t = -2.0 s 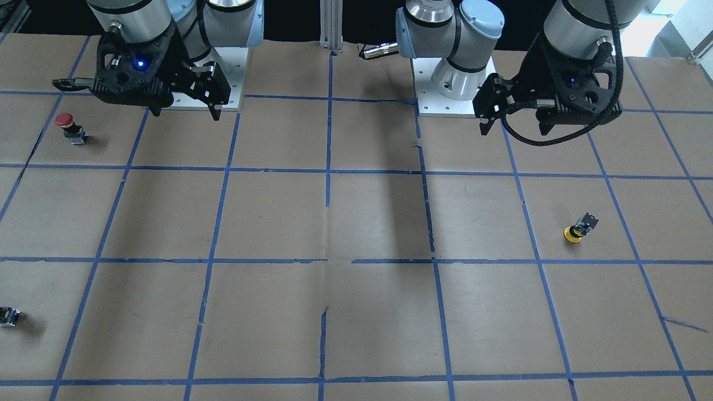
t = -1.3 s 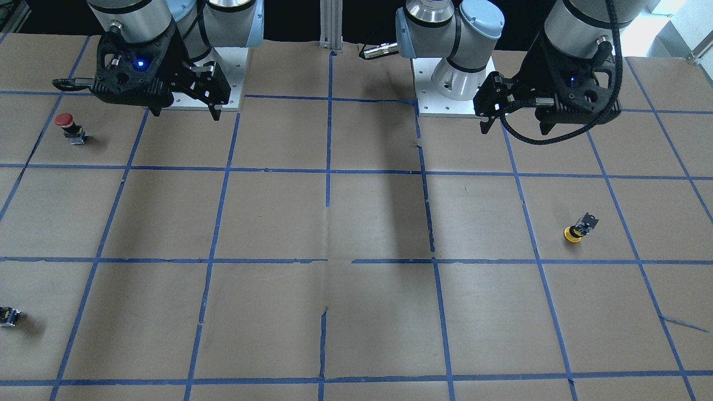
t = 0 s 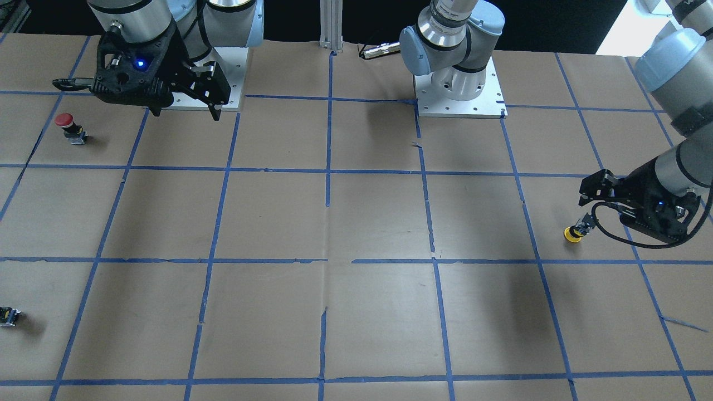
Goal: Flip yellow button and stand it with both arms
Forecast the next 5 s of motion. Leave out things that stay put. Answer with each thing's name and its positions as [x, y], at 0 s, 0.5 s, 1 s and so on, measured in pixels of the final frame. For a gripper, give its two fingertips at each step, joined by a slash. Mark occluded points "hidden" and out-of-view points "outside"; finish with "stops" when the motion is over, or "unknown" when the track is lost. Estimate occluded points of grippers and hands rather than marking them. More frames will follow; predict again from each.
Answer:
yellow push button: [580, 228] [580, 228] [580, 228] [580, 228] [580, 228] [580, 228] [571, 227] [514, 223] [458, 218] [399, 205] [340, 168]
robot's left gripper: [621, 222]/[578, 205] [626, 232]/[585, 213] [602, 235]/[566, 213] [598, 239]/[564, 218] [602, 239]/[569, 217] [598, 238]/[566, 216] [588, 232]/[574, 223] [576, 227]/[564, 218] [502, 225]/[489, 215] [411, 208]/[399, 196] [355, 173]/[346, 158]
robot's right gripper: [215, 116]/[161, 112] [215, 116]/[161, 112] [215, 116]/[161, 112] [215, 117]/[161, 113] [214, 117]/[160, 113] [214, 117]/[160, 113] [214, 117]/[160, 113] [213, 117]/[159, 113] [204, 118]/[148, 115] [151, 111]/[91, 110] [108, 107]/[48, 108]

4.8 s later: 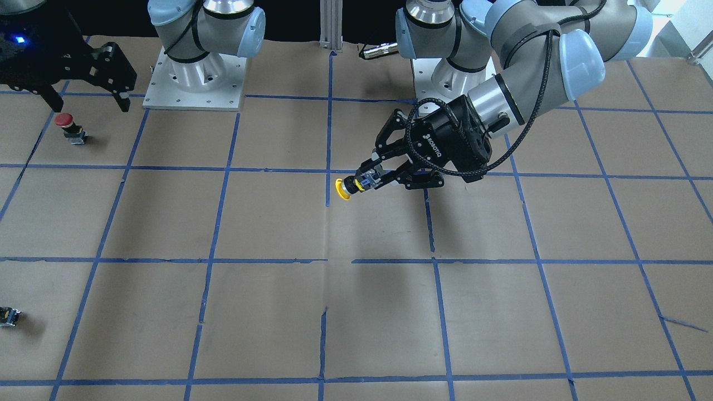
yellow push button: [356, 184] [313, 141] [270, 99] [254, 73] [250, 65] [250, 62] [250, 59] stops
robot's left gripper: [372, 187]/[361, 173] [327, 145]/[319, 130] [287, 105]/[281, 90] [269, 78]/[264, 61] [266, 77]/[261, 59] [267, 77]/[262, 59] [267, 70]/[262, 51] stops
robot's right gripper: [126, 109]/[64, 109] [72, 101]/[26, 105] [8, 81]/[8, 91] [22, 64]/[55, 78] [78, 52]/[111, 76] [145, 57]/[162, 86] [182, 46]/[197, 78] [193, 31]/[208, 65] [216, 40]/[229, 77] [222, 39]/[234, 74] [229, 39]/[240, 71]

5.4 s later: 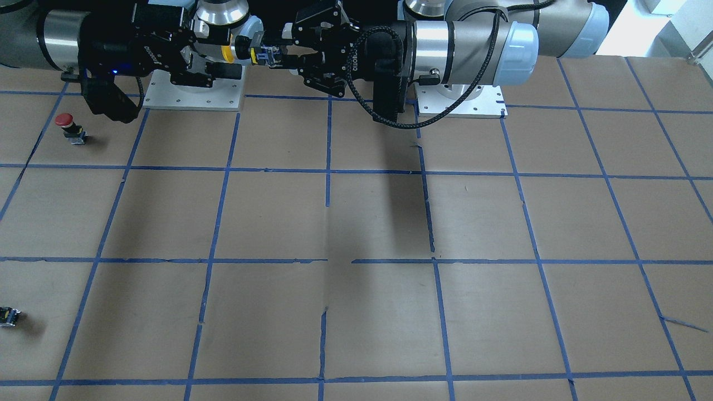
yellow push button: [251, 53] [249, 53] [248, 53] [246, 52] [245, 44] [216, 62] [173, 93] [117, 138] [64, 179] [44, 191] [25, 202]
robot's left gripper: [268, 63]/[263, 44] [268, 64]/[263, 44] [268, 65]/[263, 45] [271, 77]/[264, 49] [284, 90]/[272, 38] [344, 156]/[334, 119] [381, 201]/[361, 183] [417, 216]/[388, 209] [457, 213]/[421, 215] [498, 184]/[454, 189] [510, 150]/[460, 150]
robot's right gripper: [230, 37]/[242, 69] [232, 26]/[243, 61] [238, 33]/[245, 56] [238, 31]/[243, 49] [235, 27]/[240, 45] [220, 30]/[215, 47] [165, 83]/[150, 92] [109, 137]/[89, 145] [57, 167]/[38, 179] [21, 184]/[5, 197] [25, 191]/[10, 205]

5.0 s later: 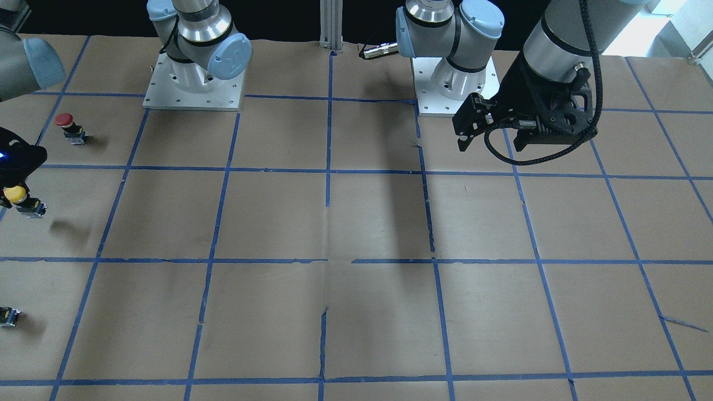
yellow push button: [25, 202] [29, 204] [36, 202] [43, 199] stops
robot's left gripper: [510, 151]/[460, 151] [523, 146]/[470, 146] stops
robot's right gripper: [24, 191]/[9, 204] [29, 193]/[14, 207] [35, 193]/[21, 207] [42, 191]/[28, 204] [55, 179]/[30, 204] [41, 176]/[4, 205] [8, 139]/outside outside [61, 131]/outside [157, 132]/[94, 130] [201, 141]/[142, 136]

